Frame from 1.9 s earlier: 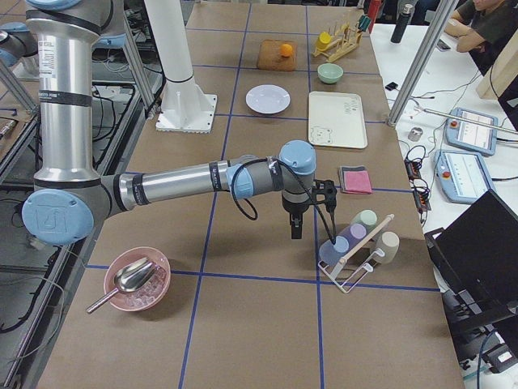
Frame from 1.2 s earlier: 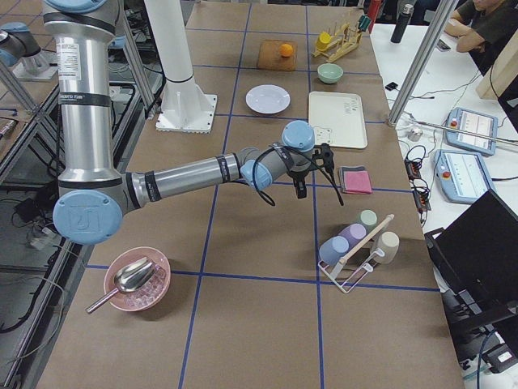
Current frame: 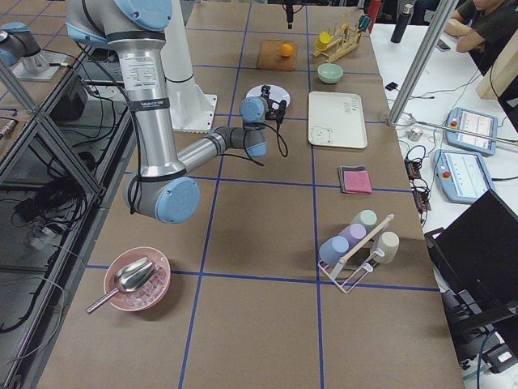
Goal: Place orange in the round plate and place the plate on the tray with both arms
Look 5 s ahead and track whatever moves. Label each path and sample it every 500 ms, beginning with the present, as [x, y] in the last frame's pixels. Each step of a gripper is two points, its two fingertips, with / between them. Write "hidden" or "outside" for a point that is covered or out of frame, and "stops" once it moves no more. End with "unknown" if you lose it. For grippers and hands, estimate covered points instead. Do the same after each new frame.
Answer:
orange: [286, 50] [286, 50] [286, 50] [286, 52] [288, 56] [289, 61] [285, 71] [277, 83] [274, 90] stops
left gripper: [274, 108]/[270, 103] [270, 108]/[268, 103] [267, 108]/[265, 102] [264, 109]/[262, 102] [261, 108]/[259, 101] [258, 108]/[257, 101] [258, 109]/[258, 101] [261, 110]/[261, 102] [263, 110]/[263, 104] [264, 109]/[264, 105] [265, 106]/[265, 103]
right gripper: [290, 29]/[290, 26] [289, 38]/[289, 34] [289, 47]/[289, 43] [290, 55]/[289, 50] [292, 60]/[291, 55] [294, 65]/[292, 59] [290, 75]/[287, 69] [282, 87]/[279, 82] [281, 90]/[278, 84] [284, 86]/[281, 80] [287, 80]/[285, 75]

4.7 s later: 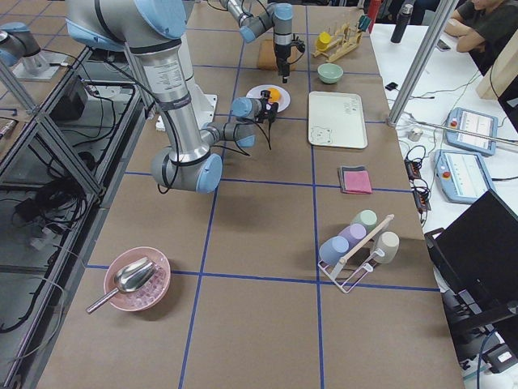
orange: [274, 95] [274, 92] [274, 90] [293, 87] [314, 84] [331, 85] [336, 99] [340, 109] stops
round white plate: [268, 99] [269, 96] [271, 93] [289, 90] [309, 86] [325, 86] [330, 100] [333, 111] stops
left gripper: [265, 109]/[265, 105] [265, 104]/[265, 101] [266, 99]/[266, 96] [283, 96]/[283, 93] [300, 92]/[300, 89] [314, 93]/[314, 90] [319, 104]/[319, 101] [321, 114]/[322, 109] [314, 114]/[317, 107] [315, 134]/[318, 128] [320, 163]/[322, 158]
right gripper: [285, 83]/[282, 78] [289, 77]/[287, 72] [293, 70]/[291, 65] [296, 61]/[294, 56] [298, 51]/[298, 47] [300, 44]/[300, 41] [300, 44]/[300, 41] [300, 45]/[300, 41] [300, 45]/[300, 41] [297, 37]/[297, 34] [293, 26]/[293, 23]

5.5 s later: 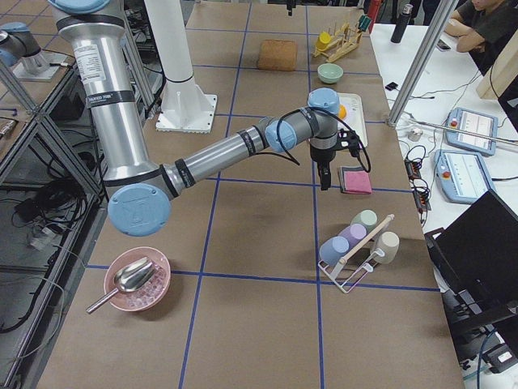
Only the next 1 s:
left gripper: [325, 190]/[325, 186] [296, 236]/[296, 233] [283, 249]/[284, 246]

